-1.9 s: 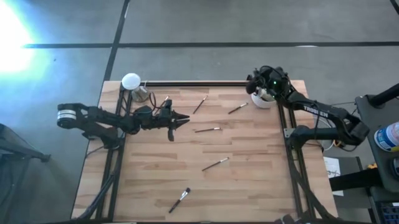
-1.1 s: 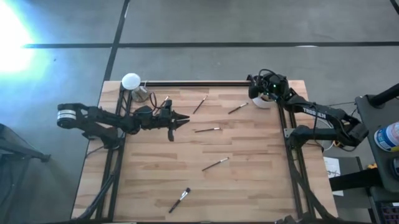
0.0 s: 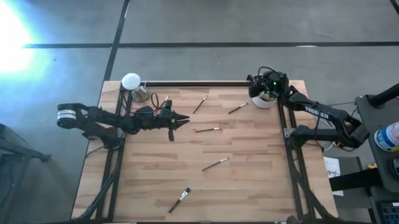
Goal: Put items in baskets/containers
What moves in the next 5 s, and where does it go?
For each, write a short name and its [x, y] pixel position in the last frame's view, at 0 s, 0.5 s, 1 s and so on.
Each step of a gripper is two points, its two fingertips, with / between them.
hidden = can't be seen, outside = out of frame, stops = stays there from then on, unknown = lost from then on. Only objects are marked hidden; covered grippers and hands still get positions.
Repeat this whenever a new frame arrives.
thin black makeup brush: [208, 130] [208, 130] [208, 130] [208, 130] [208, 130] [206, 128] [204, 126] [198, 118] [193, 112] [194, 114] [195, 116]
robot's left gripper: [189, 117]/[189, 120] [196, 126]/[196, 128] [203, 131]/[203, 131] [198, 128]/[199, 131] [195, 132]/[195, 133] [195, 131]/[195, 132] [194, 128]/[194, 128] [191, 123]/[191, 123] [185, 118]/[185, 118] [185, 121]/[185, 121] [186, 123]/[186, 123]
robot's right gripper: [255, 80]/[258, 79] [250, 85]/[250, 85] [242, 94]/[242, 94] [242, 94]/[242, 94] [242, 94]/[242, 94] [242, 94]/[242, 94] [242, 94]/[242, 94] [233, 101]/[233, 101] [212, 111]/[213, 107] [201, 118]/[201, 111] [201, 115]/[201, 108]

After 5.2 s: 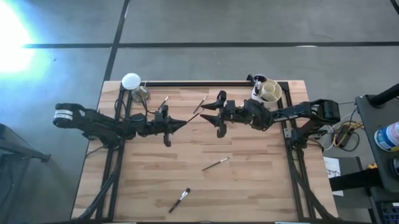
thin black makeup brush: [195, 116] [195, 116] [202, 110] hidden hidden hidden hidden hidden hidden hidden hidden
robot's right gripper: [201, 114]/[201, 107] [193, 112]/[193, 109] [201, 105]/[201, 104] [234, 78]/[234, 78] [252, 72]/[252, 71] [257, 76]/[258, 76] [256, 78]/[256, 78] [257, 79]/[258, 79] [253, 81]/[255, 80] [259, 76]/[264, 75] [253, 83]/[254, 83]

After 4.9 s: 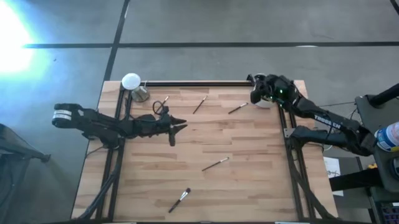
thin black makeup brush: [161, 105] [161, 105] [161, 105] [161, 105] [161, 105] [161, 105] [161, 105] [167, 107] [177, 111] [179, 118] [181, 126]
robot's left gripper: [186, 122]/[187, 125] [177, 114]/[177, 114] [174, 102]/[176, 103] [166, 98]/[169, 100] [164, 96]/[167, 97] [166, 96]/[169, 98] [168, 98]/[169, 98] [175, 94]/[175, 94] [182, 100]/[182, 100] [180, 109]/[180, 109] [180, 119]/[180, 119]
robot's right gripper: [256, 82]/[256, 81] [251, 84]/[251, 84] [250, 85]/[250, 85] [249, 85]/[249, 85] [249, 85]/[249, 85] [249, 85]/[249, 85] [249, 85]/[249, 85] [249, 85]/[249, 85] [242, 91]/[242, 91] [217, 108]/[217, 107] [196, 126]/[195, 119]

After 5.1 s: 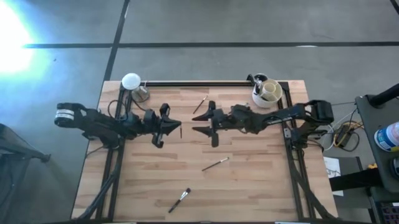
thin black makeup brush: [181, 128] [190, 130] [191, 129] [203, 114] hidden hidden hidden hidden hidden hidden hidden
robot's left gripper: [181, 122]/[181, 122] [190, 126]/[190, 126] [191, 126]/[191, 126] [190, 122]/[191, 124] [190, 121]/[190, 123] [190, 121]/[190, 123] [190, 122]/[190, 123] [190, 122]/[190, 123] [190, 122]/[190, 123] [190, 122]/[191, 124] [193, 126]/[193, 128]
robot's right gripper: [193, 127]/[192, 120] [189, 132]/[188, 124] [189, 128]/[189, 128] [200, 112]/[200, 111] [242, 75]/[243, 74] [257, 67]/[258, 67] [258, 71]/[258, 71] [256, 75]/[257, 75] [256, 74]/[259, 73] [259, 74]/[260, 74] [255, 79]/[256, 79]

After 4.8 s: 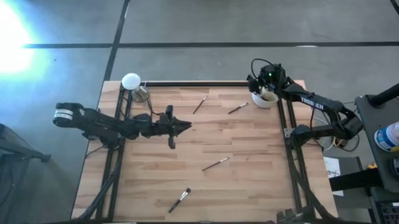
large black makeup brush: [180, 200] [180, 200] [180, 200] [180, 200] [179, 201] [179, 202] hidden hidden hidden [191, 133] [189, 130]
robot's left gripper: [191, 124]/[191, 125] [193, 135]/[193, 136] [186, 154]/[186, 155] [183, 176]/[185, 181] [189, 184]/[190, 190] [185, 186]/[186, 190] [177, 175]/[177, 175] [186, 151]/[186, 151] [191, 124]/[191, 124] [190, 121]/[190, 121] [189, 119]/[189, 119]
robot's right gripper: [259, 76]/[259, 76] [247, 86]/[247, 86] [245, 93]/[245, 93] [245, 93]/[245, 93] [244, 94]/[244, 94] [244, 94]/[244, 94] [244, 94]/[244, 94] [241, 96]/[241, 96] [220, 110]/[220, 110] [198, 120]/[199, 115] [192, 124]/[193, 118]

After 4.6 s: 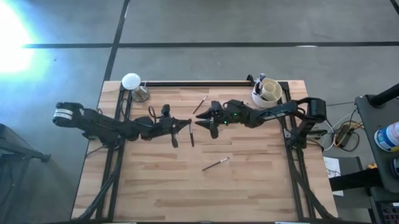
large black makeup brush: [191, 133] [189, 130] [186, 127] [186, 126] [187, 125] [189, 122] [191, 120] hidden hidden hidden hidden
robot's left gripper: [190, 121]/[190, 121] [189, 119]/[189, 119] [189, 117]/[189, 117] [189, 117]/[189, 117] [189, 117]/[189, 117] [188, 116]/[189, 117] [182, 116]/[183, 119] [179, 117]/[180, 119] stops
robot's right gripper: [195, 122]/[196, 117] [191, 124]/[192, 118] [187, 126]/[187, 120] [186, 123]/[187, 117] [186, 122]/[186, 120] [187, 122]/[187, 120] [200, 112]/[201, 110] [250, 91]/[252, 89] [276, 81]/[278, 81] [281, 80]/[284, 80] [282, 83]/[285, 83]

